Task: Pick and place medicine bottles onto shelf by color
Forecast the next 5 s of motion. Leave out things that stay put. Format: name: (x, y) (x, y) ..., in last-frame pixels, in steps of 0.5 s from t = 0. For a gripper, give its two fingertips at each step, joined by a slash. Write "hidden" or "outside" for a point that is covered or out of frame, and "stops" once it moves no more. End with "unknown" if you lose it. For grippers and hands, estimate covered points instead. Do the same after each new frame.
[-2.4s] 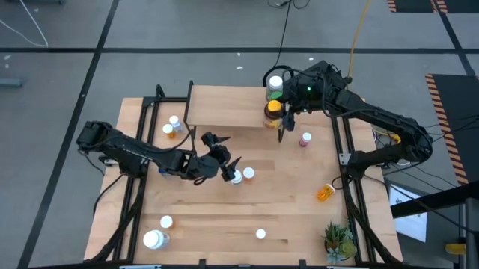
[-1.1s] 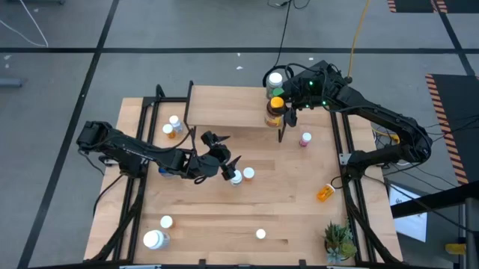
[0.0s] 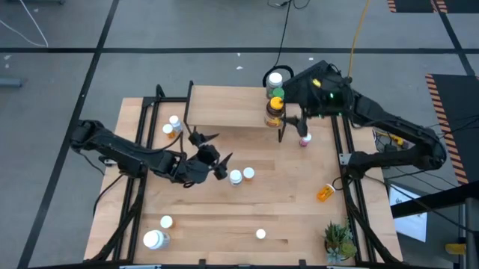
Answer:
small orange pill bottle: (249, 175) (249, 175) (249, 175) (249, 175) (249, 175) (249, 175) (251, 172) (251, 172) (250, 167) (249, 153) (249, 130)
robot's left gripper: (219, 134)/(232, 152) (224, 143)/(235, 162) (228, 151)/(240, 168) (228, 154)/(239, 171) (229, 153)/(240, 170) (237, 158)/(246, 177) (246, 157)/(253, 176) (250, 159)/(255, 176) (251, 161)/(254, 172) (248, 147)/(253, 156) (244, 112)/(248, 121)
robot's right gripper: (277, 119)/(279, 104) (268, 170)/(267, 155) (255, 180)/(255, 164) (245, 181)/(245, 166) (248, 180)/(248, 168) (248, 179)/(248, 169) (251, 176)/(251, 166) (251, 176)/(250, 166) (251, 173)/(250, 163) (259, 165)/(262, 150) (273, 165)/(274, 150)

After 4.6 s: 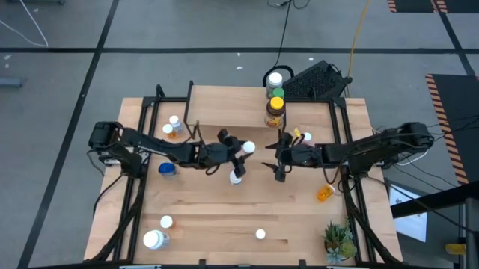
small orange pill bottle: (249, 149) (249, 125) (249, 100) (253, 90) stops
robot's left gripper: (248, 141)/(253, 150) (243, 105)/(248, 115) (242, 84)/(247, 93) (255, 84)/(260, 93) (253, 83)/(258, 91) (253, 82)/(259, 92) (243, 78)/(250, 90) (231, 81)/(239, 95) (218, 89)/(227, 101) (216, 96)/(225, 107) (216, 97)/(225, 109)
robot's right gripper: (262, 162)/(265, 148) (275, 165)/(276, 150) (283, 161)/(285, 147) (283, 160)/(286, 147) (286, 154)/(291, 141) (287, 153)/(293, 139) (293, 149)/(299, 137) (303, 139)/(313, 130) stops

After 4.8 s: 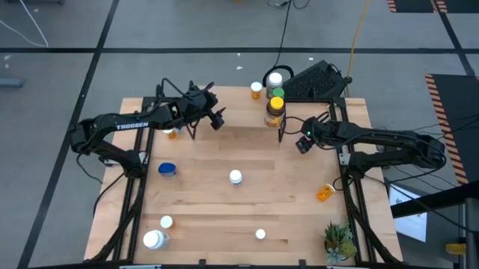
robot's left gripper: (216, 96)/(225, 108) (217, 99)/(226, 111) (218, 101)/(226, 113) (216, 102)/(225, 115) (215, 102)/(223, 114) (215, 104)/(224, 117) (213, 104)/(222, 117) (213, 104)/(222, 117) (212, 104)/(221, 117) (212, 105)/(220, 118) (216, 110)/(224, 124)
robot's right gripper: (302, 139)/(312, 132) (303, 147)/(312, 138) (304, 149)/(308, 137) (310, 150)/(314, 138) (317, 153)/(326, 143) (305, 166)/(313, 157) (309, 141)/(319, 132) (313, 145)/(310, 132) (311, 148)/(304, 137) (309, 148)/(306, 141) (303, 159)/(301, 150)

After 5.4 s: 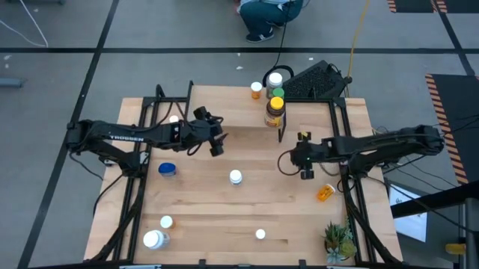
pink bottle with white cap: hidden (271, 158) (266, 159) (261, 161) (256, 162) (254, 153) (252, 149) (253, 151) (253, 153) (251, 126) (249, 98)
robot's left gripper: (222, 118)/(228, 133) (241, 141)/(242, 158) (254, 154)/(253, 170) (260, 156)/(258, 173) (259, 160)/(258, 168) (255, 149)/(256, 158) (254, 144)/(255, 153) (254, 148)/(255, 156) (254, 147)/(255, 157) (249, 136)/(253, 151) (236, 126)/(242, 141)
robot's right gripper: (291, 161)/(291, 152) (269, 163)/(268, 153) (263, 163)/(262, 154) (259, 165)/(258, 156) (255, 167)/(254, 157) (259, 160)/(259, 147) (262, 155)/(266, 139) (254, 157)/(256, 143) (253, 156)/(254, 148) (263, 124)/(265, 115) (247, 98)/(250, 90)

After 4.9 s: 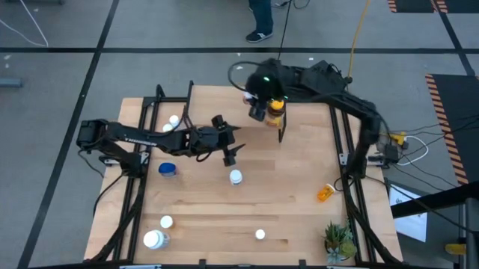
large orange pill bottle: (326, 193) (326, 193) (326, 193) (326, 193) (326, 193) (326, 193) (326, 193) hidden hidden (305, 192) (287, 193)
robot's left gripper: (240, 128)/(245, 143) (228, 125)/(233, 140) (226, 125)/(232, 140) (226, 125)/(232, 140) (226, 125)/(232, 140) (227, 137)/(233, 153) (240, 143)/(245, 160) (248, 151)/(252, 168) (246, 152)/(251, 169) (253, 160)/(255, 177) (273, 179)/(271, 195)
robot's right gripper: (247, 99)/(250, 91) (249, 101)/(251, 94) (251, 103)/(255, 95) (255, 97)/(259, 88) (245, 112)/(248, 101) (264, 175)/(263, 164) (313, 188)/(315, 179) (331, 196)/(331, 186) (323, 200)/(323, 191) (299, 205)/(298, 198) (284, 198)/(282, 192)

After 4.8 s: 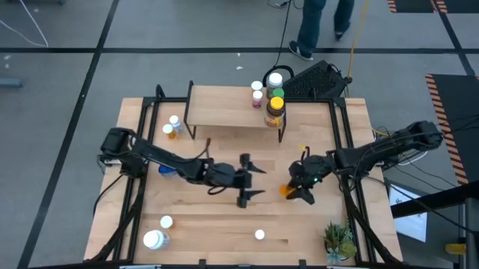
large orange pill bottle: (289, 191) (283, 195) (278, 198) (281, 190) (280, 182) (257, 153) (257, 158) (258, 161) (259, 150) (261, 128) (262, 116)
robot's left gripper: (267, 173)/(266, 191) (279, 182)/(276, 199) (278, 190)/(274, 202) (279, 183)/(278, 193) (276, 174)/(277, 184) (256, 152)/(255, 159) (257, 156)/(255, 164) (257, 160)/(255, 167) (259, 160)/(257, 169) (245, 148)/(247, 163) (219, 117)/(228, 132)
robot's right gripper: (286, 198)/(284, 192) (281, 205)/(278, 199) (276, 204)/(273, 199) (277, 203)/(272, 195) (284, 177)/(281, 165) (283, 176)/(282, 161) (267, 175)/(268, 157) (262, 170)/(262, 155) (261, 170)/(260, 158) (268, 144)/(270, 133) (249, 108)/(253, 98)

